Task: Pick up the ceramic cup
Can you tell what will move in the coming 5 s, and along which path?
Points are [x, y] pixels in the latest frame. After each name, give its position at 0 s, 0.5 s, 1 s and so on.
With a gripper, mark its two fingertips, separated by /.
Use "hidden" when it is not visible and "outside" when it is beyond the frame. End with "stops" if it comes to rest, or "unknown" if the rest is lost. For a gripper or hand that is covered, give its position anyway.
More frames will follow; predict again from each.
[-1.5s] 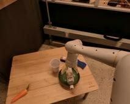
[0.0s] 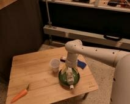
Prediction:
robot's right gripper: [75, 73]/[62, 74] [75, 73]/[62, 74] [74, 69]/[61, 71] [74, 58]/[59, 61] [74, 52]/[60, 54] [73, 51]/[60, 53] [72, 51]/[59, 53] [70, 52]/[58, 54] [70, 54]/[58, 55] [69, 56]/[57, 58] [69, 57]/[57, 59]

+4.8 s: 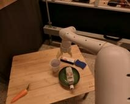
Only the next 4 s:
white cup: [55, 65] [55, 65] [55, 65] [55, 65] [55, 65] [55, 65] [56, 65] [55, 64] [54, 62]
robot's right gripper: [69, 57]/[57, 59] [69, 58]/[57, 60] [69, 59]/[57, 61] [67, 59]/[55, 61] [66, 59]/[55, 61] [66, 61]/[54, 63] [65, 61]/[54, 64] [62, 63]/[56, 65] [59, 63]/[58, 63]

